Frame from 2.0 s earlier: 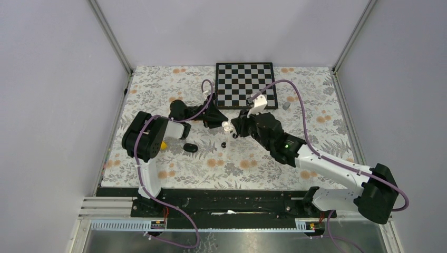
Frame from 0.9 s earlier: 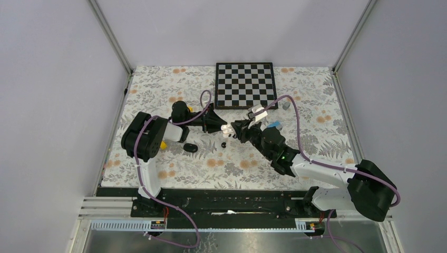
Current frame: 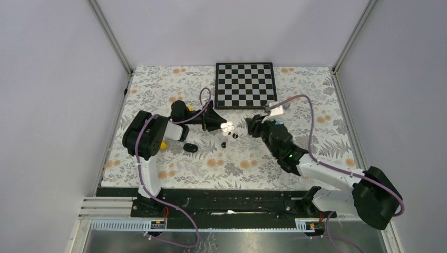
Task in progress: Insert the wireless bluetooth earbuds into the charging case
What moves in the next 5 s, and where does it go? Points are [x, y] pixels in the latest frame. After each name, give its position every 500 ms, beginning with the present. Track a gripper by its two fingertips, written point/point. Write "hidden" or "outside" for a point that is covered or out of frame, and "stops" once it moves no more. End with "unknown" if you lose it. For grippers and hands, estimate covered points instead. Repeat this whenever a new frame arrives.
white charging case: [227, 127] [229, 122] [227, 126] [226, 130] [226, 130] [226, 130] [226, 131] [226, 127] [227, 121] [224, 120] [219, 120]
first white earbud: [230, 128] [231, 122] [229, 126] [228, 130] [228, 130] [228, 130] [228, 131] [228, 127] [230, 120] [226, 120] [221, 120]
second white earbud: hidden [272, 143] [272, 143] hidden hidden hidden hidden hidden [240, 122] [241, 131] [242, 137]
robot's left gripper: [227, 124]/[227, 121] [230, 111]/[231, 108] [225, 125]/[226, 124] [225, 125]/[226, 124] [225, 126]/[226, 124] [225, 126]/[226, 125] [225, 127]/[226, 126] [224, 125]/[226, 123] [226, 119]/[226, 117] [226, 114]/[226, 112] [215, 119]/[216, 117]
robot's right gripper: [247, 118]/[253, 117] [261, 132]/[276, 134] [262, 138]/[276, 140] [267, 143]/[275, 143] [267, 141]/[273, 141] [267, 141]/[272, 141] [268, 140]/[271, 140] [258, 130]/[260, 130] [239, 110]/[240, 111] [236, 107]/[236, 108] [254, 129]/[261, 130]

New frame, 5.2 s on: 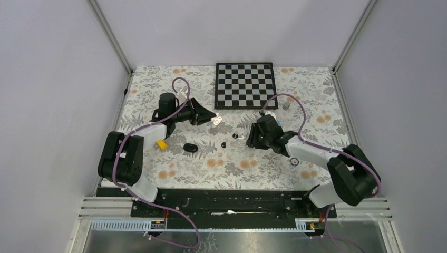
robot's right gripper: [247, 143]/[254, 144] [243, 137]/[249, 138] [241, 135]/[245, 136] [239, 132]/[242, 132] [238, 134]/[246, 132] [243, 137]/[249, 135] [243, 134]/[250, 133] [238, 135]/[243, 135] stops

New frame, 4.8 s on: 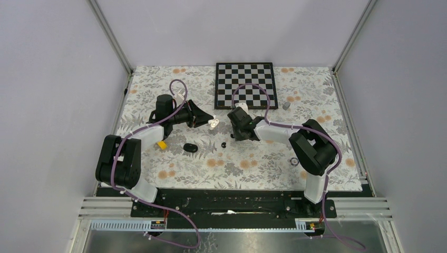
white charging case: [214, 123] [213, 124] [213, 124] [212, 124] [212, 124] [214, 128] [219, 125] [221, 120] [220, 113] [220, 110] [219, 110]
first white earbud: [216, 122] [215, 123] [215, 123] [215, 123] [214, 123] [216, 127] [221, 125] [223, 119] [222, 113] [222, 110] [221, 110]
robot's left gripper: [212, 119]/[213, 117] [211, 120]/[212, 118] [211, 120]/[212, 118] [211, 120]/[212, 118] [211, 120]/[212, 118] [212, 123]/[213, 121] [218, 122]/[218, 119] [220, 116]/[220, 113] [220, 109]/[219, 106] stops
robot's right gripper: [238, 136]/[244, 135] [236, 132]/[241, 131] [238, 132]/[243, 131] [238, 133]/[243, 132] [239, 133]/[242, 132] [239, 127]/[242, 126] [236, 114]/[239, 113] [232, 106]/[235, 105] [227, 104]/[230, 103] [224, 103]/[227, 102] [223, 103]/[226, 102]

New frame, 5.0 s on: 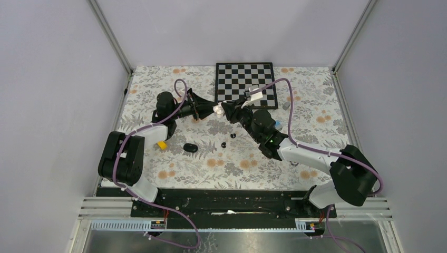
second white earbud: [222, 103] [221, 104] [220, 105] [220, 106] [220, 107] [219, 109] [218, 110] [218, 110] [215, 113] stops
robot's right gripper: [223, 103]/[226, 102] [222, 103]/[225, 102] [221, 103]/[224, 102] [220, 106]/[223, 105] [219, 108]/[222, 107] [217, 110]/[220, 109] [217, 112]/[222, 110] [215, 113]/[225, 109] [215, 111]/[231, 106] [218, 108]/[236, 103] [229, 105]/[241, 102]

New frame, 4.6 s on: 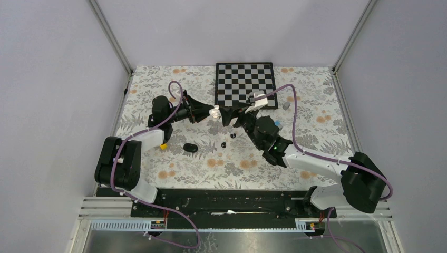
robot's right gripper: [221, 107]/[238, 102] [228, 107]/[239, 104] [222, 117]/[232, 116] [218, 117]/[227, 117] [219, 116]/[226, 116] [218, 114]/[224, 114] [218, 114]/[223, 114] [220, 113]/[223, 113] [223, 112]/[226, 112] stops

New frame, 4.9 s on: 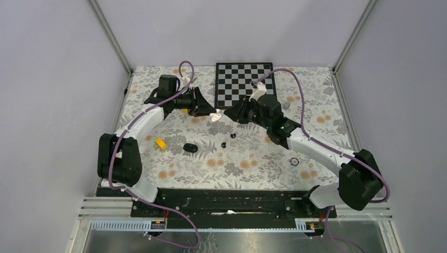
robot's left gripper: [215, 112]/[216, 111] [214, 111]/[216, 110] [214, 112]/[216, 111] [215, 112]/[217, 111] [215, 113]/[217, 112] [215, 113]/[217, 112] [216, 113]/[218, 112] [216, 114]/[218, 113] [223, 113]/[224, 111] [219, 117]/[220, 115] [215, 122]/[216, 121]
robot's right gripper: [225, 112]/[228, 112] [224, 112]/[227, 112] [220, 115]/[223, 115] [219, 115]/[222, 115] [217, 115]/[220, 115] [216, 116]/[224, 115] [216, 114]/[226, 114] [227, 117]/[239, 117] [233, 130]/[243, 134] [247, 124]/[261, 129] [255, 131]/[270, 135]

